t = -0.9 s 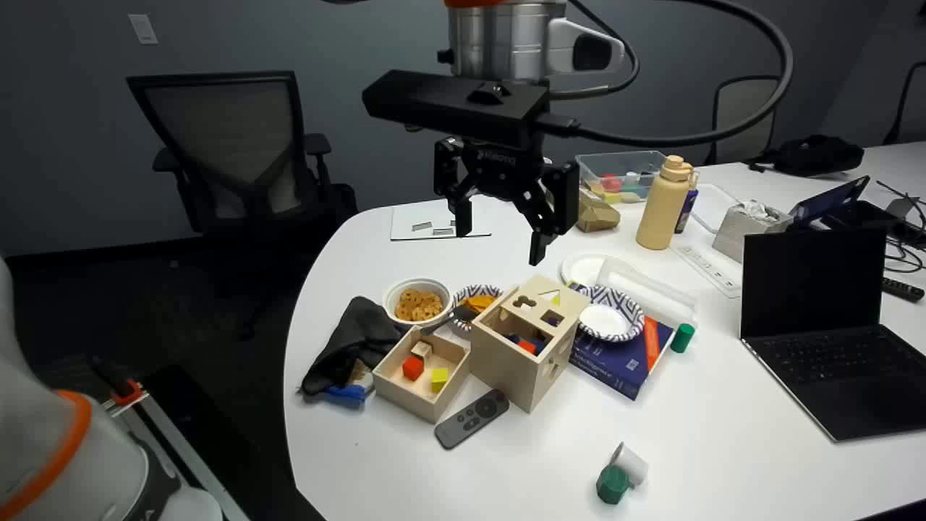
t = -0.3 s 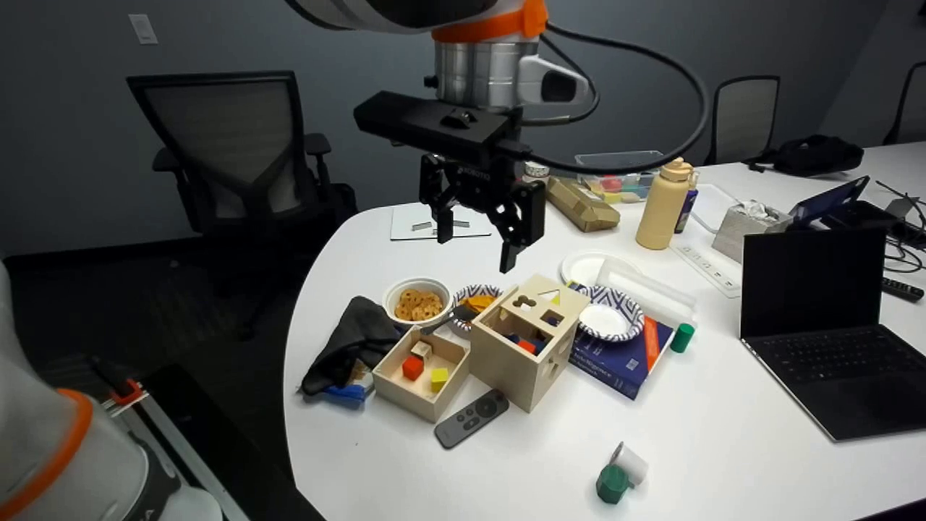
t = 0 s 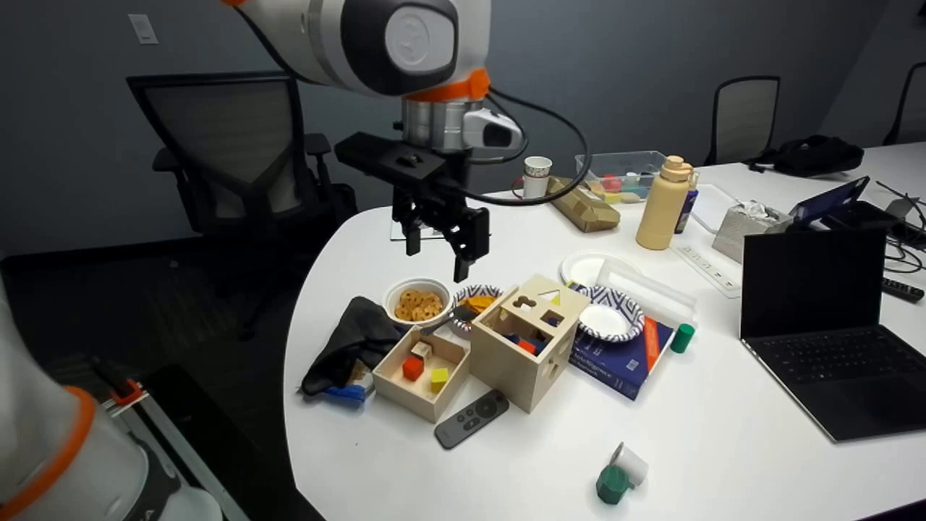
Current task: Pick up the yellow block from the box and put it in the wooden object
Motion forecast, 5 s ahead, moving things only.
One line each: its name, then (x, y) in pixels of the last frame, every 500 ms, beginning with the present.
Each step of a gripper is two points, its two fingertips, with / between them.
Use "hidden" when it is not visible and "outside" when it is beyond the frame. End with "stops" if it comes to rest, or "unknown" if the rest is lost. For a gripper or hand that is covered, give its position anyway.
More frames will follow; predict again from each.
yellow block: (440, 381) (440, 381) (440, 381) (440, 381) (440, 381) (440, 381) (440, 381) (441, 379) (446, 371) (447, 368) (454, 350)
gripper: (460, 280)/(416, 256) (434, 294)/(406, 271) (413, 331)/(398, 304) (410, 360)/(407, 326) (412, 365)/(411, 330) (417, 378)/(420, 342) (421, 381)/(425, 345) (433, 387)/(436, 352) (439, 376)/(440, 359) (440, 374)/(440, 361) (444, 359)/(443, 347)

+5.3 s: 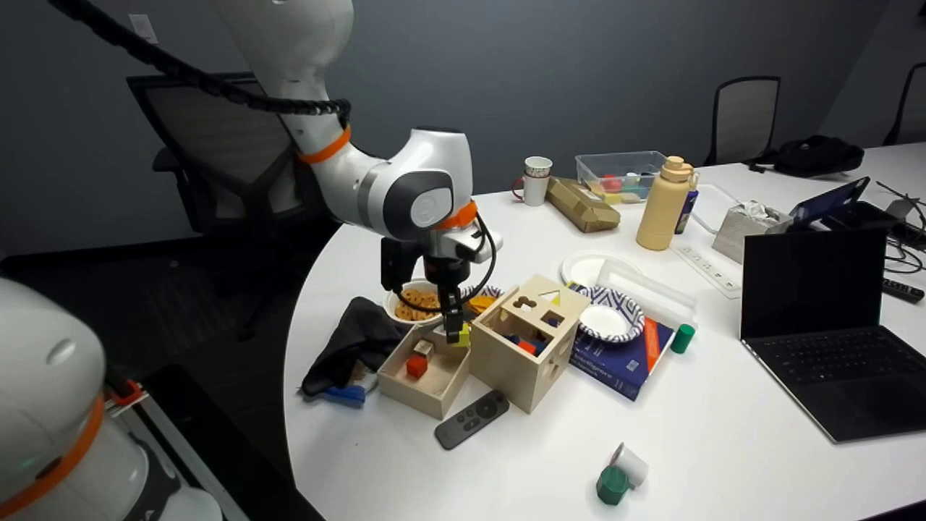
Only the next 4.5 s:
yellow block: (460, 334) (497, 309) (527, 308) (530, 313) (538, 310) (545, 308) (549, 308) stops
gripper: (452, 340)/(450, 329) (487, 310)/(480, 300) (526, 315)/(514, 305) (533, 322)/(519, 313) (541, 316)/(527, 308) (550, 319)/(535, 311) (554, 317)/(539, 310) (562, 317)/(546, 310) stops

